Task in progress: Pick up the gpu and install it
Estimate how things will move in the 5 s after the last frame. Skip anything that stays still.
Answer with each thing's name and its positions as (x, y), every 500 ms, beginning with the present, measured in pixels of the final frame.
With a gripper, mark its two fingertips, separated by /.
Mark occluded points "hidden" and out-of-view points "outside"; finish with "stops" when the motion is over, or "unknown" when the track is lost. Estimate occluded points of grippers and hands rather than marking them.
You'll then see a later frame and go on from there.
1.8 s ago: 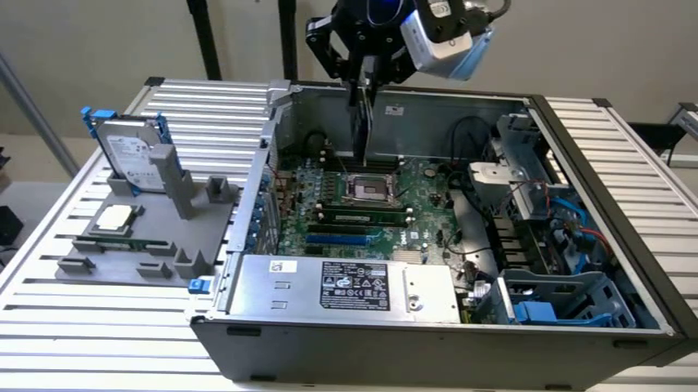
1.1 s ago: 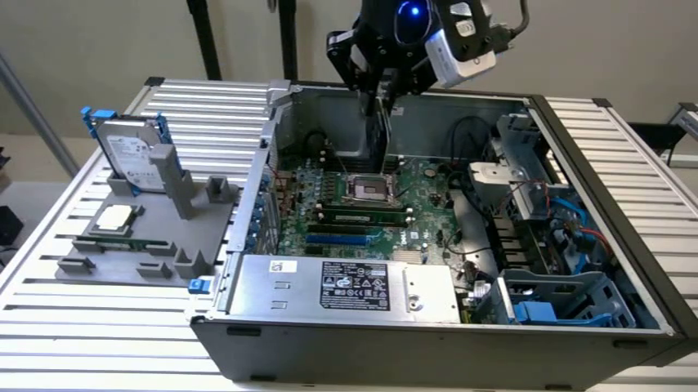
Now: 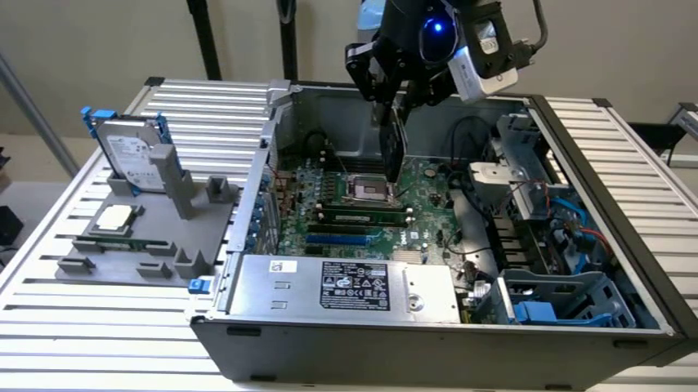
graphics card: (390, 138) (390, 138) (390, 138) (390, 138) (388, 139) (386, 140) (384, 141) (382, 141) (379, 142) (376, 143) (373, 144)
gripper: (397, 120)/(384, 120) (397, 120)/(384, 120) (397, 120)/(384, 120) (397, 120)/(384, 120) (396, 121)/(383, 120) (392, 121)/(379, 122) (389, 122)/(376, 123) (386, 124)/(373, 125) (382, 125)/(370, 127) (379, 127)/(368, 130) (376, 129)/(366, 133)

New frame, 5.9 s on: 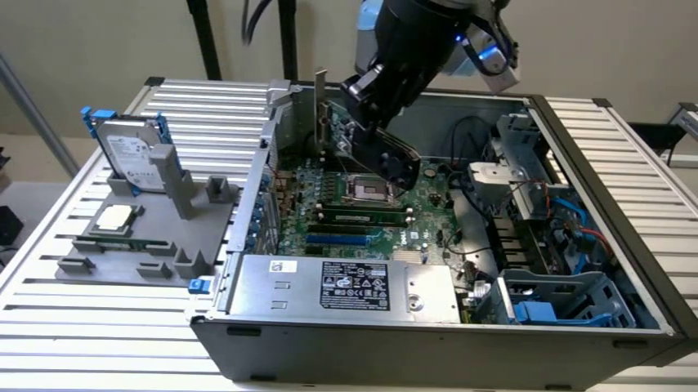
graphics card: (368, 146) (366, 148) (365, 150) (364, 153) (363, 156) (362, 160) (360, 163) (359, 167) (358, 171) (356, 175) (353, 181)
gripper: (372, 133)/(362, 138) (369, 135)/(361, 141) (367, 138)/(360, 144) (365, 141)/(359, 148) (364, 144)/(358, 151) (362, 147)/(358, 155) (361, 151)/(358, 159) (360, 156)/(359, 164) (360, 160)/(359, 169) (359, 164)/(359, 173) (358, 169)/(357, 178)

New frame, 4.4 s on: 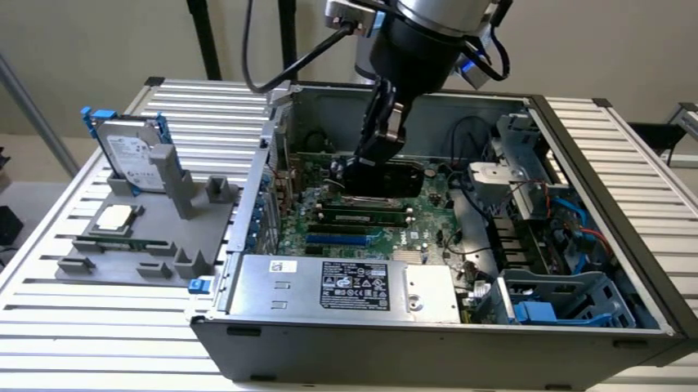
graphics card: (357, 174) (354, 180) (351, 185) (348, 191) (345, 196) (343, 200) (340, 204) (338, 208) (336, 212) stops
gripper: (359, 163)/(359, 172) (358, 168)/(358, 177) (355, 174)/(355, 182) (352, 179)/(351, 188) (350, 184)/(349, 193) (349, 190)/(348, 198) (346, 195)/(345, 203) (342, 199)/(341, 208) stops

